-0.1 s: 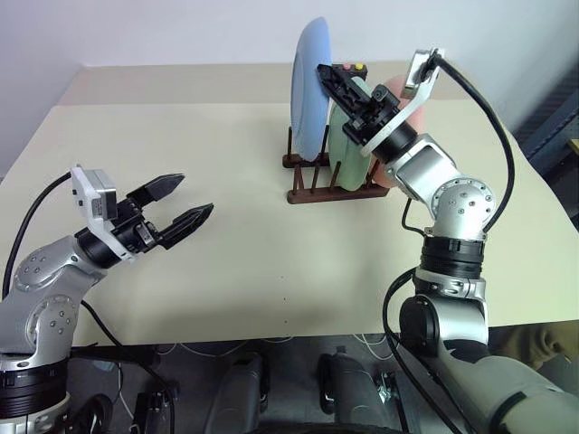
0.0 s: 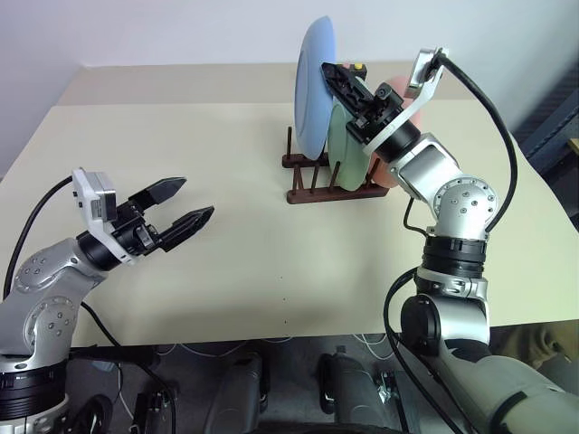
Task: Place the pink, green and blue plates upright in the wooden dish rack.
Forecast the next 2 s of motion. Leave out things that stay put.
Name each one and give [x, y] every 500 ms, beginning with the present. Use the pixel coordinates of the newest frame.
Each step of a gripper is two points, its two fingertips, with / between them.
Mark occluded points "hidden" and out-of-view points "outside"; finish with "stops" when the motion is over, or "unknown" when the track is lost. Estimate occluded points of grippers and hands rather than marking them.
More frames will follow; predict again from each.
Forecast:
blue plate: [315, 88] [312, 106] [310, 125] [309, 136] [309, 136]
right gripper: [322, 64]/[325, 62] [316, 75]/[319, 73] [310, 86]/[313, 84] [316, 83]/[321, 80] [360, 65]/[377, 55]

